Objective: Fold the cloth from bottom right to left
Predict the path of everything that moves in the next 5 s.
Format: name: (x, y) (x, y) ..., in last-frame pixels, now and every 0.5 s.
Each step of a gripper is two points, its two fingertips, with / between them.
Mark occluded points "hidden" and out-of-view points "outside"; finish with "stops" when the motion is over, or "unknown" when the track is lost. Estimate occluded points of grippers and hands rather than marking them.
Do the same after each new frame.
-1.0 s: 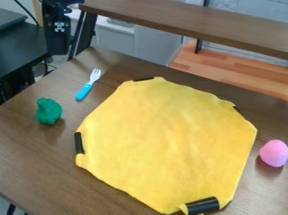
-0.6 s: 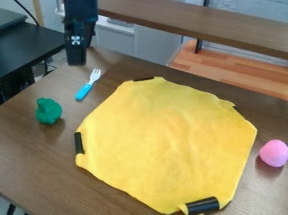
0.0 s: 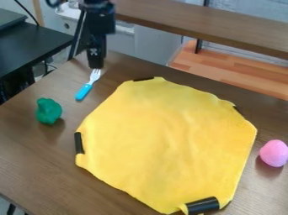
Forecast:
yellow cloth: (166, 141) (166, 141) (166, 141) (166, 141) (165, 141) (164, 139) (164, 143) (165, 148) (166, 155) (165, 159) (168, 163)
black robot gripper: (96, 68)/(95, 64) (116, 70)/(114, 66) (127, 77)/(124, 73) (138, 83)/(134, 80) (142, 88)/(138, 84) (144, 86)/(140, 85) (149, 102)/(145, 101) (155, 123)/(151, 121) (161, 147)/(156, 145) (172, 184)/(162, 176) (181, 211)/(166, 199)

